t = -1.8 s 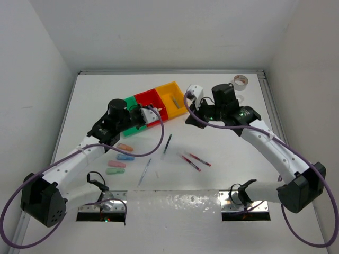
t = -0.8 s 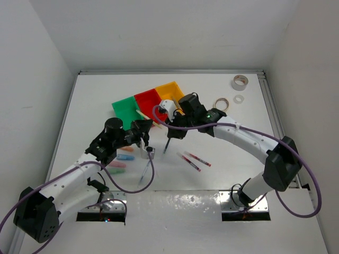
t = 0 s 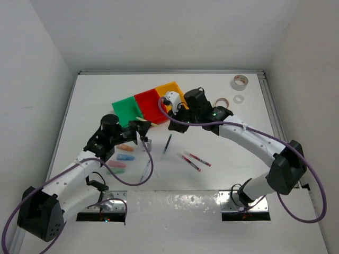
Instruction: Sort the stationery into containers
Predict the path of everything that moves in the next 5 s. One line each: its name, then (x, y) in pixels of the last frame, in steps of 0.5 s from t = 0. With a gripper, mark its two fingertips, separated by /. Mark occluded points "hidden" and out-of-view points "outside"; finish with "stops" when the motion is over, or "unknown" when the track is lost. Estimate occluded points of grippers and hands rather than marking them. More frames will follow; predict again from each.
pale yellow pen: (147, 122) (146, 118) (146, 117) (146, 118) (148, 119) (148, 121) (148, 124) (150, 128) (154, 129) (160, 125) (159, 125)
robot's left gripper: (151, 123)/(151, 124) (152, 119)/(152, 121) (150, 119)/(150, 120) (151, 120)/(151, 121) (153, 121)/(152, 123) (154, 125)/(153, 126) (154, 129)/(154, 130) (154, 129)/(154, 131) (156, 132)/(156, 134) (162, 123)/(162, 125) (161, 119)/(161, 120)
robot's right gripper: (169, 127)/(169, 127) (167, 131)/(167, 130) (166, 131)/(167, 131) (164, 130)/(165, 130) (163, 129)/(164, 129) (162, 132)/(162, 132) (160, 135)/(161, 135) (160, 133)/(161, 133) (166, 110)/(173, 106) (167, 106)/(176, 100) (159, 107)/(166, 103)

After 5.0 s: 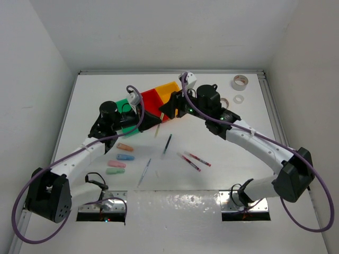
pale yellow pen: (159, 125) (158, 124) (161, 138) (166, 136) (170, 118) (171, 108) (172, 98) (172, 100) (174, 104) (173, 105) (172, 105)
robot's left gripper: (161, 119)/(161, 120) (160, 117)/(161, 118) (154, 106)/(155, 107) (150, 100)/(151, 101) (143, 105)/(149, 110) (128, 105)/(136, 109) (123, 107)/(132, 110) (120, 106)/(128, 109) stops
robot's right gripper: (160, 107)/(167, 103) (158, 108)/(159, 107) (159, 121)/(160, 121) (164, 128)/(165, 128) (171, 84)/(171, 83) (168, 79)/(169, 79) (168, 86)/(169, 86) (167, 87)/(169, 87) (167, 93)/(171, 91) (168, 95)/(171, 93) (171, 89)/(175, 87)

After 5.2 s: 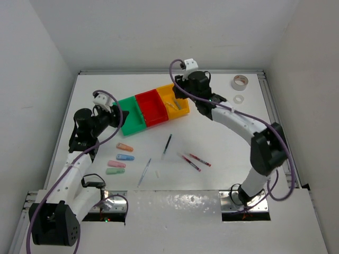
robot's left gripper: (120, 108)/(129, 111) (118, 119)/(126, 119) (115, 122)/(123, 120) (115, 122)/(123, 121) (112, 123)/(121, 121) (112, 123)/(121, 121) (111, 122)/(120, 121) stops
robot's right gripper: (173, 88)/(180, 86) (161, 157)/(166, 152) (158, 172)/(162, 166) (160, 172)/(164, 168) (145, 179)/(151, 172) (140, 175)/(147, 170) (142, 175)/(147, 172) (143, 177)/(148, 174) (147, 176)/(150, 174) (150, 178)/(152, 177) (151, 177)/(152, 176)

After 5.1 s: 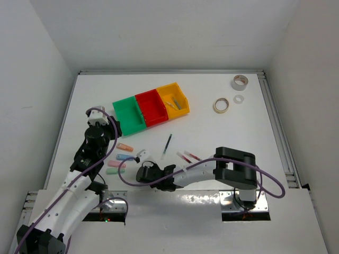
light blue pen: hidden (144, 173) (144, 173) (144, 173) (144, 173) (147, 151) (147, 126) (143, 120) (145, 123) stops
clear pen cap: hidden hidden hidden hidden hidden hidden (179, 130) (170, 130) (165, 132) (162, 133) (160, 133)
robot's left gripper: (108, 123)/(118, 121) (129, 132)/(138, 134) (148, 143)/(157, 146) (136, 172)/(144, 176) (142, 176)/(144, 177) (161, 145)/(162, 146) (143, 120)/(144, 121) (140, 119)/(141, 121) (143, 120)/(143, 122) stops
robot's right gripper: (151, 176)/(151, 176) (172, 166)/(173, 166) (189, 151)/(189, 150) (189, 152)/(190, 152) (190, 152)/(190, 152) (194, 147)/(194, 147) (179, 129)/(179, 129) (172, 131)/(172, 131) (168, 134)/(168, 133) (163, 135)/(163, 135) (162, 135)/(162, 135)

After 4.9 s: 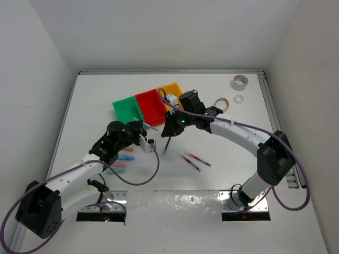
light blue pen: (146, 124) (146, 124) (146, 124) (147, 125) (147, 124) (148, 125) (152, 128) (156, 126) (160, 113) (162, 110) (161, 111)
clear pen cap: (160, 133) (159, 133) (159, 132) (159, 131) (158, 131) (159, 133) (162, 136) (164, 132) (161, 124) stops
robot's left gripper: (143, 121)/(143, 123) (143, 122)/(143, 123) (143, 122)/(143, 123) (143, 122)/(143, 123) (145, 121)/(145, 123) (146, 120)/(146, 121) (151, 123)/(151, 125) (154, 120)/(155, 122) (161, 115)/(162, 116) (162, 113)/(163, 115) (162, 113)/(163, 114)
robot's right gripper: (162, 135)/(162, 135) (161, 134)/(162, 134) (161, 133)/(162, 133) (161, 133)/(162, 133) (161, 132)/(161, 132) (159, 131)/(160, 131) (157, 129)/(161, 127) (176, 103)/(183, 100) (168, 101)/(177, 96) (157, 98)/(165, 94) (158, 94)/(158, 93)

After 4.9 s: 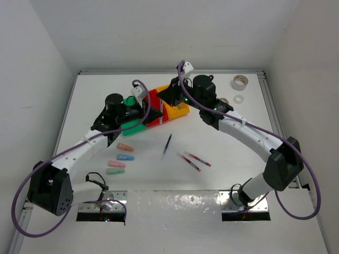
light blue pen: (161, 111) (163, 111) (161, 111) (158, 112) (164, 136) (170, 151) (172, 112) (169, 99) (169, 101) (171, 104) (172, 105)
clear pen cap: (160, 122) (162, 122) (160, 123) (157, 124) (165, 145) (174, 158) (174, 120) (172, 107) (172, 109) (175, 109) (177, 108)
robot's left gripper: (162, 113)/(163, 114) (162, 112)/(163, 113) (160, 111)/(161, 112) (157, 112)/(158, 113) (153, 106)/(154, 106) (145, 84)/(146, 85) (137, 86)/(138, 87) (127, 100)/(129, 100) (122, 102)/(124, 102) (122, 100)/(123, 101) (120, 99)/(122, 99)
robot's right gripper: (158, 94)/(158, 93) (159, 95)/(160, 95) (158, 96)/(159, 96) (155, 99)/(156, 99) (155, 113)/(156, 112) (159, 140)/(160, 140) (164, 94)/(165, 94) (164, 84)/(164, 84) (164, 85)/(165, 85) (164, 91)/(168, 89) (171, 91)/(172, 90)

